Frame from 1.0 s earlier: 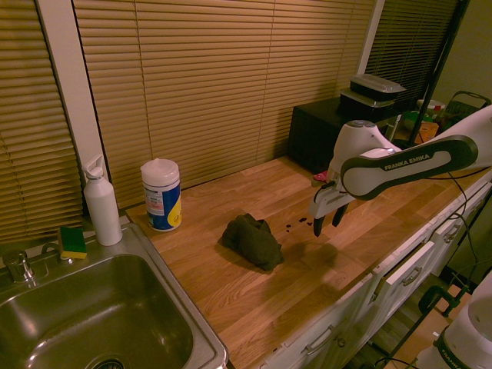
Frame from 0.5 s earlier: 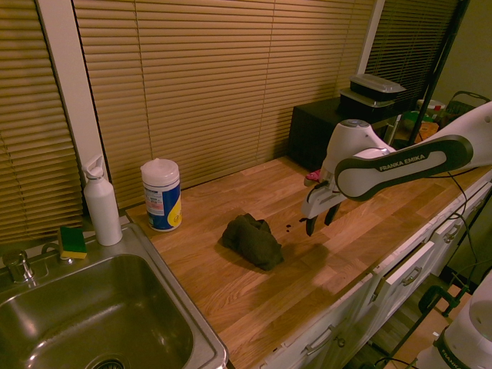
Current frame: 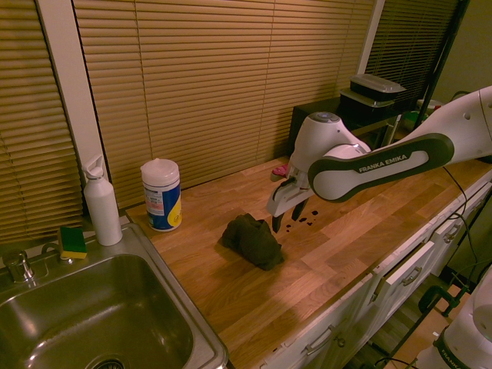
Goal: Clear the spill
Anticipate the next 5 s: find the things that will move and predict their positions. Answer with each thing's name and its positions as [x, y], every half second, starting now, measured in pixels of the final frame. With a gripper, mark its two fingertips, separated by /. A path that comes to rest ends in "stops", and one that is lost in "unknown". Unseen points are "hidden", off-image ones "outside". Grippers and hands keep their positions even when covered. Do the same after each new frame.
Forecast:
dark green cloth: [252, 241] [252, 241] [252, 241] [252, 241] [252, 241] [253, 241] [258, 234] [272, 228] [292, 219] [307, 212] [307, 211]
gripper: [292, 222]/[274, 233] [269, 223]/[250, 237] [256, 227]/[235, 239] [253, 231]/[232, 242] [248, 232]/[233, 241] [245, 232]/[237, 236] [256, 221]/[252, 223] [275, 216]/[271, 217] [296, 208]/[293, 209] [310, 203]/[306, 203] [307, 201]/[303, 202]

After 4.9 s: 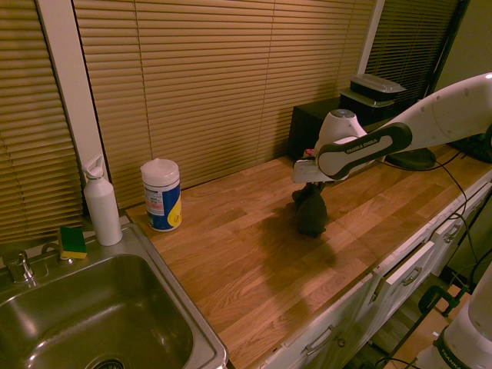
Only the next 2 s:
dark green cloth: [310, 209] [300, 217] [286, 228] [272, 236] [252, 241]
gripper: [310, 201]/[306, 201] [292, 209]/[289, 209] [275, 223]/[271, 224] [257, 231]/[254, 232] [242, 232]/[238, 234]

